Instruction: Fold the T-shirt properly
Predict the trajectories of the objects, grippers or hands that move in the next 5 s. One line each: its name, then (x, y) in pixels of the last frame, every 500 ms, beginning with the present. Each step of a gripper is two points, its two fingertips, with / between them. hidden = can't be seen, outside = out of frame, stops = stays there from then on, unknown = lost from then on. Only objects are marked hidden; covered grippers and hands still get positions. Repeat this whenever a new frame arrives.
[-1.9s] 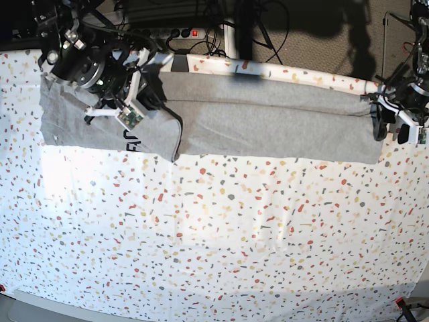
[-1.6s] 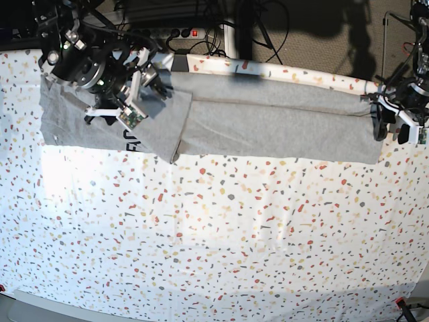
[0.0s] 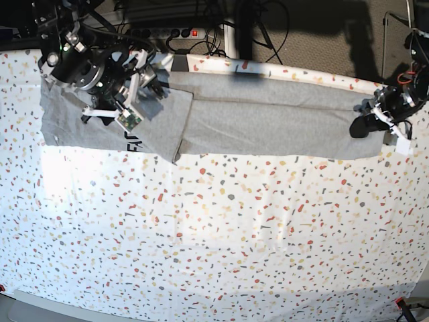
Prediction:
grey T-shirt with black lettering: (207, 117) (236, 129) (232, 130) (221, 129) (211, 127) (204, 126) (204, 126) (204, 126) (205, 127) (198, 129) (201, 140)
robot's left gripper: (353, 130)/(352, 130) (386, 157)/(384, 157) (361, 154)/(358, 153) (290, 144)/(287, 142) (284, 146)/(267, 136) (255, 150)/(241, 139) (293, 168)/(276, 158) (302, 173)/(285, 163) (301, 173)/(284, 163) (301, 173)/(284, 163) (308, 149)/(291, 139)
robot's right gripper: (170, 97)/(153, 117) (160, 106)/(142, 125) (159, 105)/(141, 124) (162, 109)/(143, 128) (162, 109)/(143, 127) (160, 118)/(141, 137) (140, 124)/(119, 138) (103, 120)/(85, 125) (108, 126)/(93, 129) (106, 134)/(104, 134) (104, 164)/(102, 165)

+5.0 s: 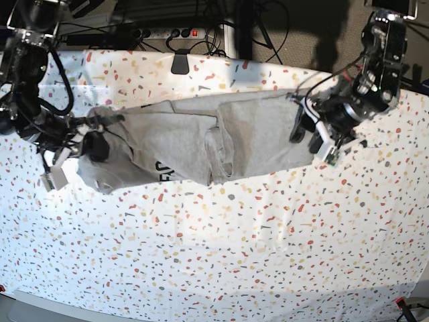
grey T-shirt with black lettering: (201, 140) (245, 143) (260, 143) (261, 142) (261, 142) (263, 140) (263, 140) (263, 142) (260, 155) (263, 167) (262, 171)
robot's left gripper: (308, 149)/(291, 139) (329, 131)/(313, 122) (313, 125)/(297, 115) (309, 127)/(294, 117) (312, 128)/(296, 118) (343, 156)/(326, 144) (307, 145)/(290, 134) (310, 109)/(294, 102) (314, 154)/(299, 150) (289, 191)/(274, 185) (303, 223)/(288, 215)
robot's right gripper: (104, 164)/(102, 165) (190, 164)/(188, 165) (293, 162)/(290, 165) (327, 135)/(325, 138) (355, 134)/(342, 156) (304, 193)/(286, 211) (245, 206)/(243, 207) (242, 191)/(242, 192) (218, 169)/(217, 169) (249, 134)/(248, 135) (253, 138)/(252, 139)

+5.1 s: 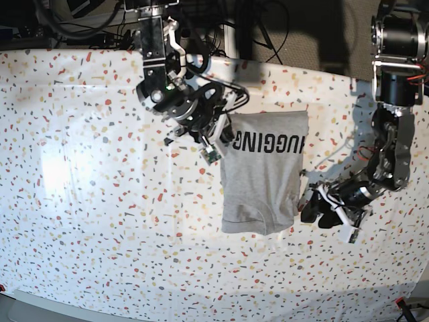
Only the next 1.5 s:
robot's left gripper: (315, 222)/(300, 216) (327, 166)/(322, 163) (371, 101)/(371, 101) (376, 29)/(376, 29)
robot's right gripper: (243, 144)/(242, 145) (195, 149)/(195, 150) (138, 85)/(137, 86) (144, 2)/(143, 3)

